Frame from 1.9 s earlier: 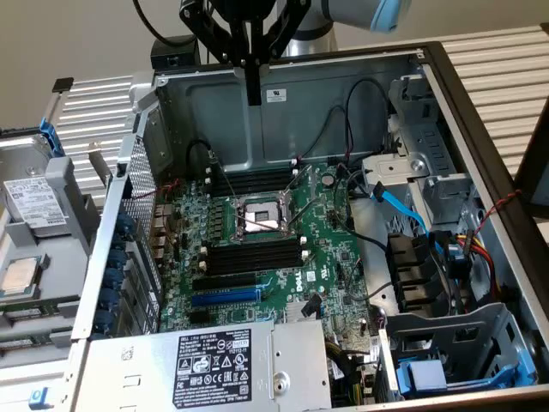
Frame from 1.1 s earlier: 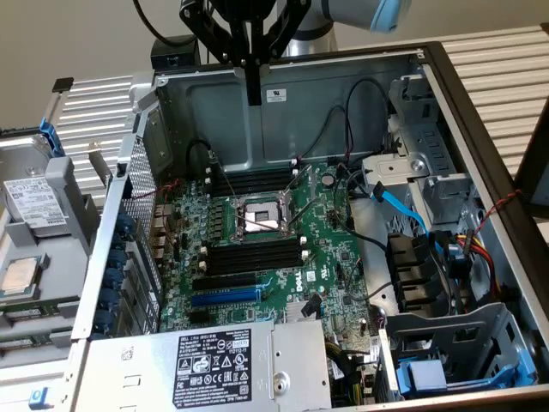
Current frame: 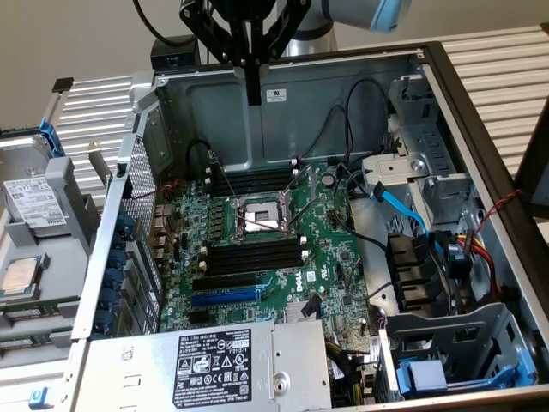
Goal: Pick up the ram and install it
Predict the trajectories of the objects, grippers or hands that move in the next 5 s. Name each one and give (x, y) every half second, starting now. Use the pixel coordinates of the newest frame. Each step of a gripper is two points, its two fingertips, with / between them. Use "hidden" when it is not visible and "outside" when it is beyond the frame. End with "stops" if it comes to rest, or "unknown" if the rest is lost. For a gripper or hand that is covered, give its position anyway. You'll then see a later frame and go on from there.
black robot gripper: (252, 105)/(258, 105) (251, 105)/(258, 105) (244, 106)/(251, 106) (227, 108)/(233, 108) (208, 112)/(215, 111) (189, 116)/(196, 115) (169, 120)/(175, 119) (148, 123)/(155, 122) (127, 127)/(134, 126) (107, 130)/(114, 129) (87, 133)/(93, 132)

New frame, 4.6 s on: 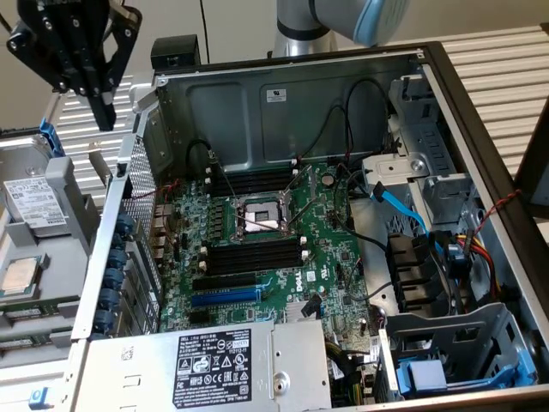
black robot gripper: (103, 130)/(110, 130) (83, 134)/(89, 133) (62, 137)/(69, 136) (43, 140)/(49, 139) (24, 143)/(30, 142) (15, 144)/(22, 143) (13, 144)/(20, 143) (6, 145)/(12, 144) (0, 147)/(4, 145) outside outside

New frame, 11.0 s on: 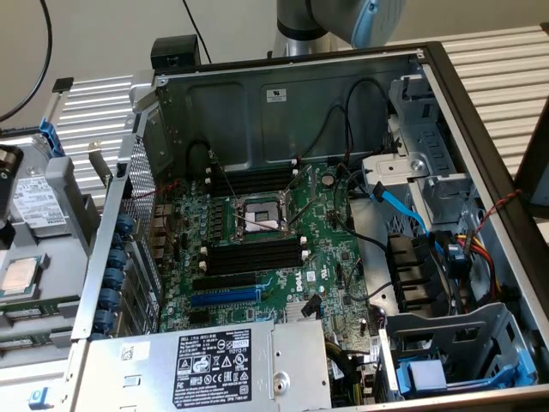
black robot gripper: outside outside (3, 277)/(10, 276) (4, 278)/(11, 278) (4, 279)/(11, 278) (6, 282)/(13, 281) (10, 288)/(17, 288) (14, 295)/(21, 294) (17, 300)/(24, 299) (20, 305)/(26, 304) (23, 310)/(29, 308)

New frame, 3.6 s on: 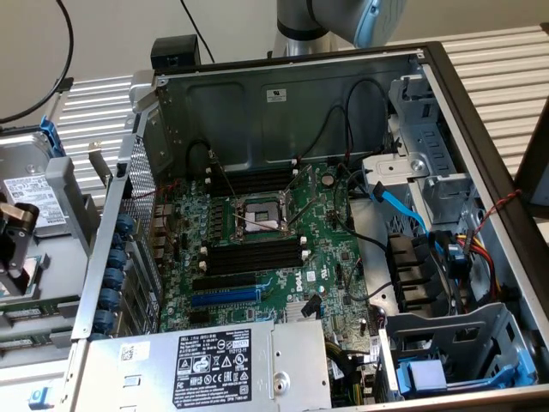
black robot gripper: (15, 296)/(21, 295) (17, 301)/(24, 300) (20, 306)/(27, 304) (23, 311)/(29, 309) (24, 314)/(30, 313) stops

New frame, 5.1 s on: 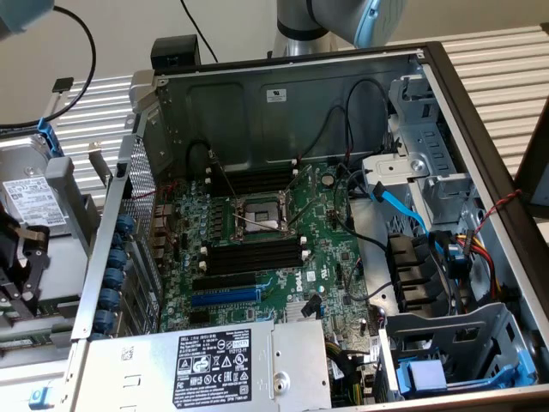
black robot gripper: (24, 318)/(30, 315) (24, 318)/(30, 315) (24, 319)/(30, 316) (23, 320)/(29, 316) (23, 321)/(29, 318) (24, 324)/(30, 320) (24, 326)/(31, 322) (26, 327)/(32, 323) stops

